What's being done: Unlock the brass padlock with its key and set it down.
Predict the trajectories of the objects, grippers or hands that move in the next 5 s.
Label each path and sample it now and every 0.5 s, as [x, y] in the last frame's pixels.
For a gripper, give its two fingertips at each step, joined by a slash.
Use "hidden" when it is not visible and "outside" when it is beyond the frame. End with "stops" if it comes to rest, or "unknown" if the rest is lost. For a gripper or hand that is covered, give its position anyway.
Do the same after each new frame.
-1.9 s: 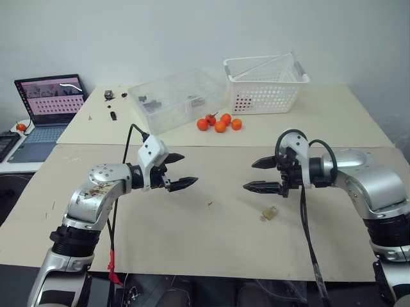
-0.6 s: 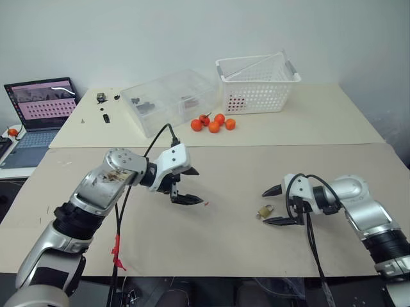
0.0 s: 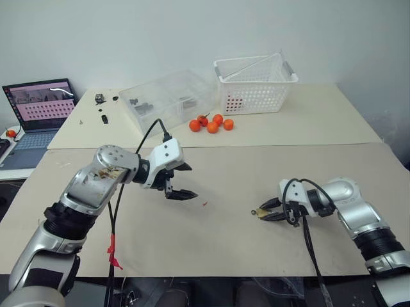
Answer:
brass padlock: [263, 213] [215, 190] [216, 190] [217, 190] [221, 189] [221, 190] [219, 190] [218, 190] [217, 191] [219, 188] [220, 172]
small metal key: [254, 212] [205, 190] [207, 190] [208, 190] [212, 189] [213, 189] [211, 189] [210, 190] [208, 189] [211, 185] [210, 171]
left gripper: [192, 169]/[198, 195] [178, 173]/[186, 198] [176, 172]/[185, 197] [175, 172]/[184, 197] [174, 171]/[184, 196] [176, 171]/[185, 196] [175, 172]/[184, 196] [174, 173]/[184, 198] [173, 174]/[183, 199] [176, 172]/[186, 196] [184, 168]/[198, 177]
right gripper: [259, 208]/[260, 219] [211, 185]/[211, 196] [212, 186]/[212, 196] [214, 186]/[213, 196] [218, 185]/[217, 195] [223, 185]/[220, 196] [222, 185]/[219, 197] [217, 186]/[214, 198] [215, 186]/[213, 196] [218, 182]/[217, 192] [217, 166]/[217, 178]

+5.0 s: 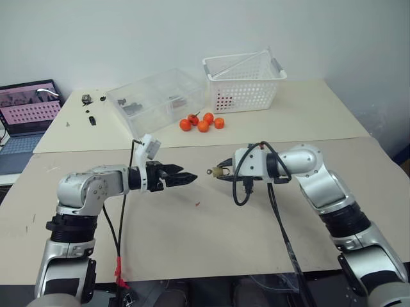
brass padlock: [220, 172] [221, 171] [220, 169] [218, 167] [218, 168] [218, 168] [219, 167] [219, 167] [219, 167] [219, 166] [220, 163]
small metal key: [210, 171] [211, 171] [210, 169] [208, 167] [208, 168] [208, 168] [208, 168] [209, 167] [209, 167] [209, 166] [209, 163]
left gripper: [184, 168]/[198, 177] [195, 169]/[204, 174] [207, 169]/[211, 171] [207, 167]/[211, 169] [206, 165]/[210, 166] [204, 164]/[208, 165] [205, 164]/[208, 165] [207, 165]/[210, 166] stops
right gripper: [217, 166]/[217, 178] [218, 165]/[218, 177] [217, 164]/[217, 176] [215, 161]/[215, 173] [215, 161]/[215, 173] [215, 161]/[215, 173] [215, 161]/[215, 173] [215, 161]/[215, 173] [215, 161]/[215, 173] [215, 160]/[215, 172] [217, 157]/[217, 169]

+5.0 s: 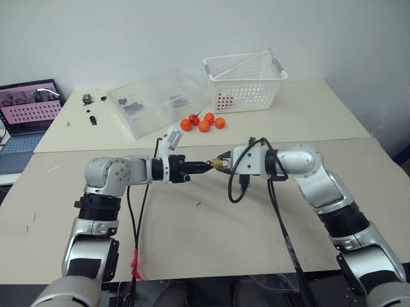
brass padlock: [220, 163] [220, 163] [220, 162] [219, 161] [217, 168] [218, 168] [220, 166] [218, 170] stops
small metal key: [209, 163] [209, 162] [209, 162] [209, 161] [207, 168] [207, 169] [209, 167] [208, 171] stops
left gripper: [210, 165]/[213, 166] [210, 164]/[213, 166] [211, 163]/[213, 164] [211, 161]/[213, 162] [209, 168]/[211, 169] [209, 168]/[211, 169] [211, 166]/[213, 168] [211, 166]/[214, 167] [210, 165]/[215, 167] [215, 171]/[219, 173] [216, 168]/[220, 170]
right gripper: [217, 157]/[217, 169] [217, 157]/[216, 169] [216, 156]/[216, 168] [216, 155]/[215, 168] [214, 161]/[214, 174] [214, 162]/[214, 174] [215, 161]/[215, 173] [214, 163]/[213, 176] stops

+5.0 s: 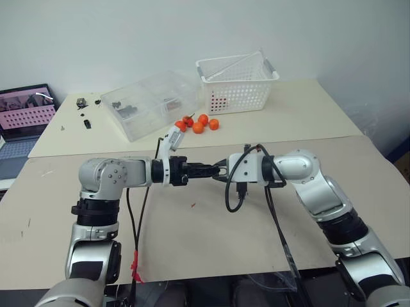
brass padlock: [217, 171] [216, 172] [215, 170] [215, 168] [216, 168] [215, 168] [215, 168] [216, 166] [216, 165] stops
small metal key: [206, 173] [205, 173] [204, 170] [204, 167] [205, 168] [204, 168] [204, 168] [205, 167] stops
right gripper: [213, 166]/[212, 178] [211, 166]/[211, 178] [211, 164]/[211, 177] [212, 162]/[212, 175] [211, 162]/[211, 174] [211, 162]/[211, 174] [211, 162]/[211, 174] [214, 163]/[213, 172] [218, 164]/[216, 170] [222, 166]/[219, 168] [222, 166]/[220, 168]

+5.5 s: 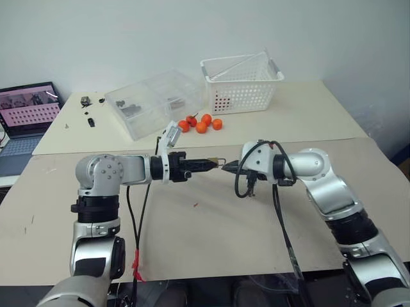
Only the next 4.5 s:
brass padlock: [215, 162] [217, 162] [218, 166] [221, 164] [218, 170] [214, 179] [218, 196] [211, 199] [183, 196] [217, 193]
small metal key: [204, 163] [206, 163] [207, 167] [210, 168] [208, 173] [204, 180] [209, 198] [203, 200] [175, 198] [209, 194]
left gripper: [215, 163]/[217, 165] [216, 163]/[219, 165] [218, 167]/[220, 168] [220, 167]/[223, 168] [217, 173]/[220, 175] [213, 181]/[215, 183] [218, 198]/[220, 200] [211, 201]/[213, 203] [183, 198]/[186, 200] [217, 195]/[220, 196]
right gripper: [224, 166]/[221, 169] [225, 172]/[222, 175] [224, 166]/[222, 168] [228, 156]/[226, 158] [229, 155]/[227, 168] [229, 158]/[226, 184] [230, 157]/[223, 186] [232, 154]/[224, 184] [229, 157]/[223, 185] [229, 155]/[222, 185]

